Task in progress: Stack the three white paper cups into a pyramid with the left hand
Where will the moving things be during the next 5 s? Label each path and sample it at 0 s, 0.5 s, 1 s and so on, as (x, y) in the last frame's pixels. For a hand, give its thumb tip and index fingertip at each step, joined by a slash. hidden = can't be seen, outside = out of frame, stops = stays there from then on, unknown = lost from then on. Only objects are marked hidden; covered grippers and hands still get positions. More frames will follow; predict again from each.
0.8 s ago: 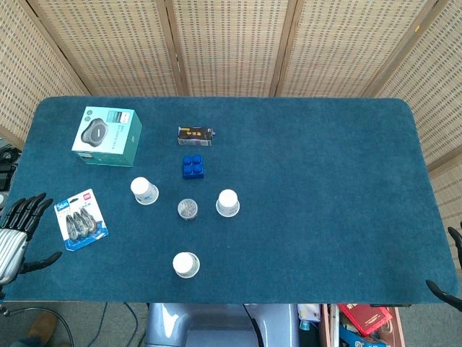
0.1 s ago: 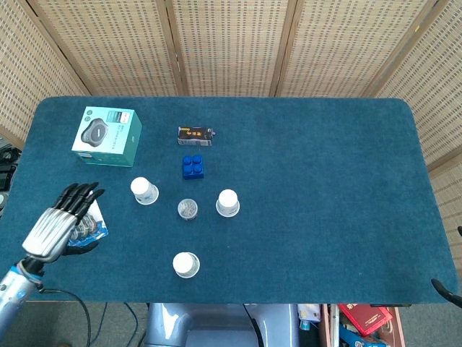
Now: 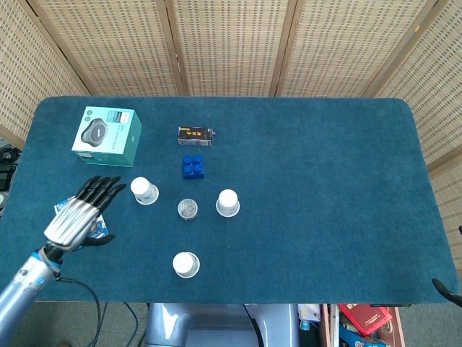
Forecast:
white paper cup: (228, 203) (228, 203) (228, 203) (227, 202) (210, 197) (161, 217) (152, 252) (155, 260) stops
left robot hand: (115, 236)/(126, 185) (173, 223)/(189, 182) (222, 212)/(240, 182) (226, 213)/(239, 190) (208, 209)/(220, 185) (158, 229)/(170, 205) (148, 264)/(162, 241) (151, 271)/(167, 250) (151, 276)/(177, 246) (145, 256)/(172, 215) (135, 225)/(152, 183)
right robot hand: (433, 279)/(459, 227) (440, 275)/(461, 225) (446, 273)/(461, 223) (445, 273)/(461, 223) (440, 275)/(461, 224) (435, 276)/(461, 225) stops

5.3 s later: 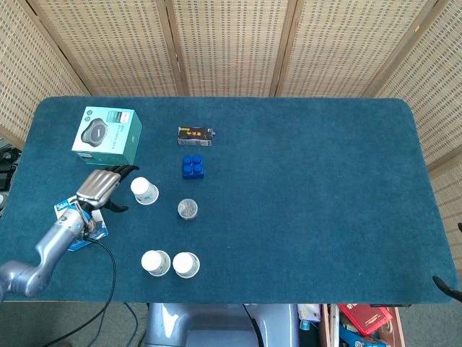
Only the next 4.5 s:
white paper cup: (144, 191) (144, 191) (147, 190) (149, 186) (161, 221) (166, 249) (165, 256) stops
left robot hand: (128, 208)/(139, 168) (139, 202)/(147, 173) (148, 197)/(151, 176) (150, 194)/(153, 172) (159, 232)/(170, 208) (162, 260)/(177, 238) (161, 267)/(177, 245) (160, 271)/(180, 247) (151, 265)/(173, 229) (128, 244)/(142, 189)

